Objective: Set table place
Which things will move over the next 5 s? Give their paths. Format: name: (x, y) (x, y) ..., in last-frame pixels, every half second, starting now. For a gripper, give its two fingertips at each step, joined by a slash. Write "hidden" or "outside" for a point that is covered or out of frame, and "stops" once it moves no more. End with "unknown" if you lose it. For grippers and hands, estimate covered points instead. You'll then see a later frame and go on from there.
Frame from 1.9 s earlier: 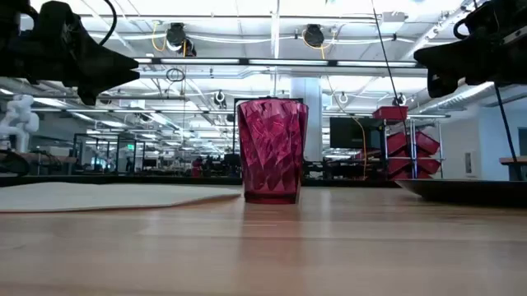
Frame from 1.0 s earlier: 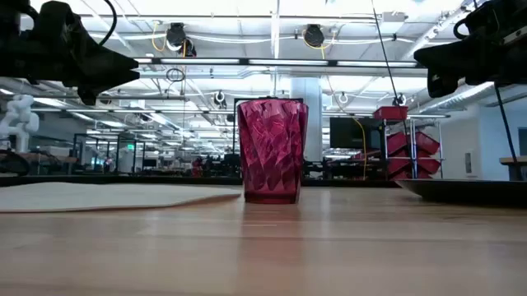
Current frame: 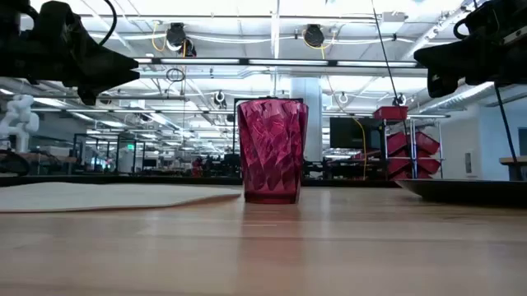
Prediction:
left gripper: (139, 64)/(140, 76) (139, 64)/(140, 76) (139, 64)/(140, 75) (139, 63)/(140, 75) (138, 62)/(140, 74) (137, 50)/(139, 64) (136, 39)/(138, 54) (133, 17)/(136, 36) (153, 7)/(152, 22) (210, 5)/(207, 5) (232, 28)/(229, 30)
right gripper: (413, 55)/(416, 62) (413, 55)/(416, 62) (411, 53)/(413, 60) (407, 51)/(409, 56) (403, 48)/(405, 53) (387, 72)/(389, 76) (370, 97)/(372, 100) (353, 112)/(356, 115) (348, 109)/(352, 112) (344, 100)/(347, 102) (338, 85)/(341, 88)

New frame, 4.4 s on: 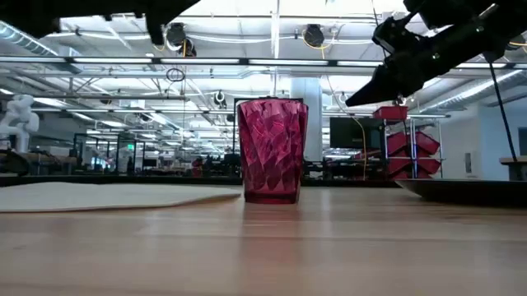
magenta faceted cup: (273, 150) (273, 150) (273, 150) (273, 150) (275, 151) (284, 151) (294, 152) (299, 152) (302, 153) (315, 145) (331, 135)
left gripper: (206, 0)/(203, 0) (228, 23)/(224, 25) (250, 47)/(246, 49) (246, 81)/(245, 82) (220, 125)/(220, 121) (248, 147)/(243, 144) (277, 170)/(267, 167) (300, 181)/(285, 176) (320, 184)/(300, 177) (335, 171)/(312, 168) (350, 155)/(323, 156)
right gripper: (345, 103)/(348, 105) (339, 88)/(343, 91) (334, 72)/(337, 76) (331, 64)/(334, 68) (334, 69)/(338, 72) (347, 83)/(350, 86) (360, 97)/(363, 100) (365, 103)/(368, 105) (365, 103)/(368, 105) (369, 87)/(372, 90) (375, 68)/(378, 71)

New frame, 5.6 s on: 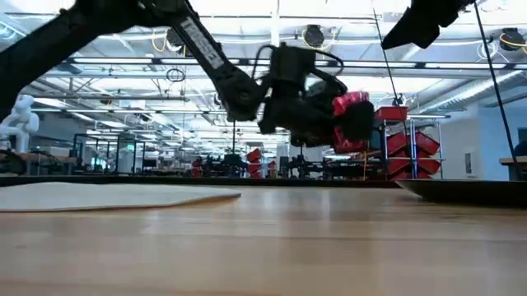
magenta faceted cup: (351, 123) (358, 148) (359, 161) (361, 162) (360, 162) (354, 162) stops
round white placemat: (86, 197) (86, 197) (86, 197) (86, 197) (86, 197) (86, 197) (86, 197) (88, 197) (93, 198) (99, 198) (190, 202)
left gripper: (367, 136)/(336, 141) (378, 164)/(344, 164) (380, 177)/(345, 175) (382, 177)/(345, 175) (381, 174)/(340, 174) (374, 168)/(331, 171) (363, 159)/(326, 161) (333, 158)/(303, 156) (273, 178)/(260, 175) (213, 198)/(217, 194) (276, 167)/(275, 166)
right gripper: (381, 45)/(385, 49) (382, 47)/(386, 50) (383, 48)/(386, 51) (383, 48)/(386, 51) (383, 48)/(387, 51) (384, 48)/(387, 51) (384, 48)/(387, 51) (384, 49)/(388, 52) (384, 53)/(387, 55) (384, 56)/(387, 59) (373, 82)/(377, 85)

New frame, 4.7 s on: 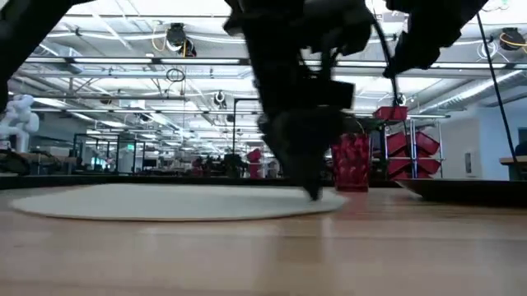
round white placemat: (179, 201) (197, 202) (201, 202) (215, 203) (249, 203) (260, 203) (281, 202) (287, 202) stops
left gripper: (315, 201)/(312, 196) (250, 145)/(251, 146) (197, 124)/(199, 123) (228, 100)/(209, 113) (247, 77)/(225, 95) (249, 73)/(230, 87) (248, 78)/(230, 90) (248, 79)/(231, 90) (248, 78)/(232, 90) (252, 71)/(235, 82) (255, 67)/(242, 72)
right gripper: (383, 74)/(387, 77) (367, 88)/(371, 90) (325, 130)/(329, 133) (325, 185)/(329, 186) (358, 195)/(361, 195) (366, 195)/(370, 195) (379, 192)/(382, 192) (399, 175)/(399, 174) (419, 154)/(417, 153) (451, 150)/(443, 149) (490, 175)/(471, 172)

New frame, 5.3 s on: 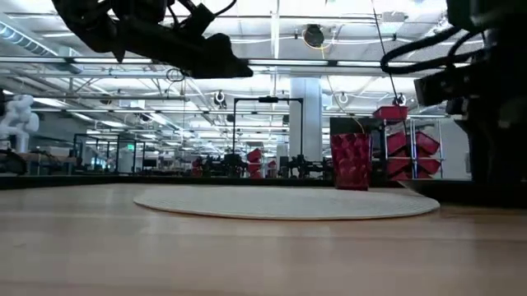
round white placemat: (287, 202) (287, 202) (287, 202) (287, 202) (287, 202) (284, 202) (274, 203) (274, 206) (274, 206) (274, 206) (268, 206)
black plate: (483, 192) (486, 193) (463, 164) (441, 136) (347, 133) (286, 157) (271, 175) (274, 183) stops
right gripper: (504, 195)/(479, 186) (509, 201)/(499, 192) (489, 161)/(481, 152) (469, 121)/(463, 112) (385, 119)/(379, 108) (329, 156)/(325, 145) (312, 182)/(307, 169) (321, 183)/(313, 173) (362, 130)/(351, 123) (357, 172)/(341, 158) (330, 201)/(324, 192)

